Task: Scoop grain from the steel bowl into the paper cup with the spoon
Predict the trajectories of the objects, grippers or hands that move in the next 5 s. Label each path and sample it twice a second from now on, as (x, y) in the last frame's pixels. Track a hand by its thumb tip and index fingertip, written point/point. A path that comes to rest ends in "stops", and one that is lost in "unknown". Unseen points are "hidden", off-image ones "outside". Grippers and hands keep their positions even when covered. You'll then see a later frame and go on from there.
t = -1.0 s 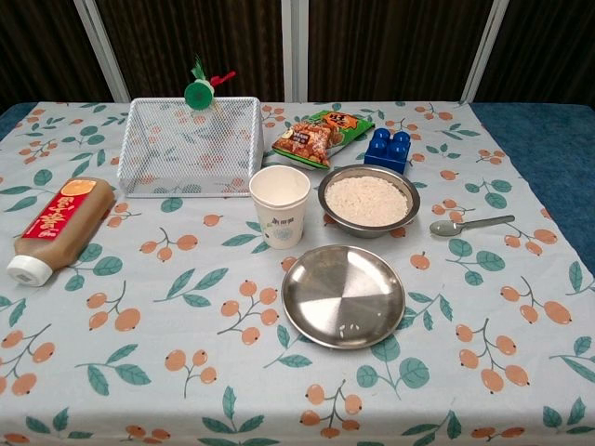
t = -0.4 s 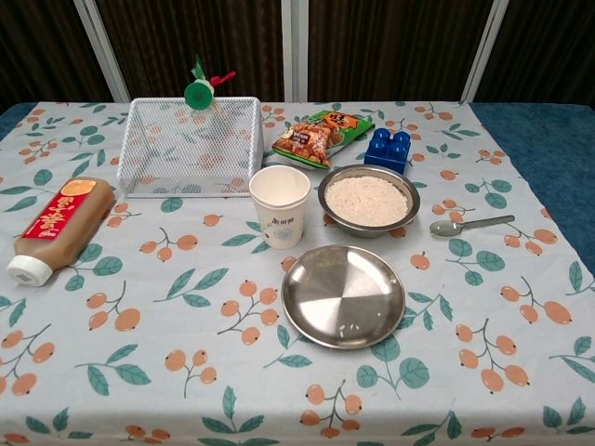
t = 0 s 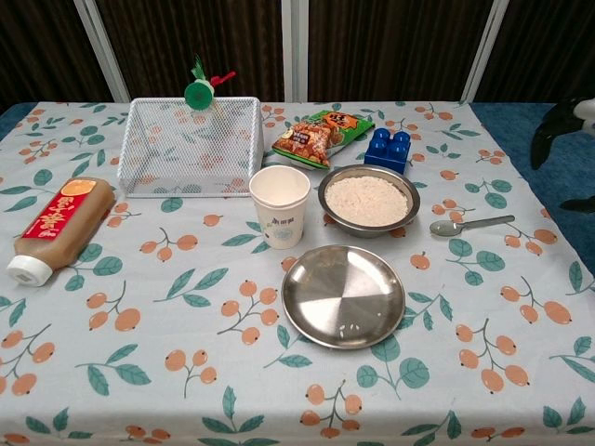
small gray translucent spoon: (470, 224) (470, 224) (470, 224) (470, 224) (469, 224) (473, 202) (421, 182) (385, 183) (374, 189) (387, 182) (395, 159)
five-fingered robot hand: (562, 205)/(535, 166) (494, 228)/(476, 207) (483, 231)/(470, 216) (483, 230)/(473, 218) (481, 228)/(471, 219) (486, 206)/(478, 198) (438, 179)/(428, 174) (403, 174)/(393, 170) (389, 181)/(379, 177) (405, 178)/(395, 172) (413, 158)/(404, 150)

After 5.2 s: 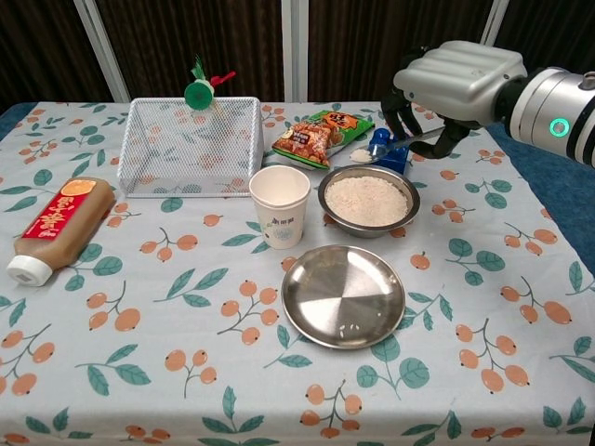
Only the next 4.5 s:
small gray translucent spoon: (394, 146) (321, 151) (284, 162) (279, 146) (283, 142) (287, 143) (293, 152) (318, 162) (348, 236) (353, 286)
five-fingered robot hand: (411, 147)/(402, 138) (343, 145)/(332, 138) (304, 142)/(290, 138) (291, 125)/(276, 125) (297, 120)/(282, 119) (302, 121)/(287, 120) (307, 132)/(291, 130) (338, 150)/(325, 144) (369, 233)/(357, 224) (378, 270)/(350, 248)

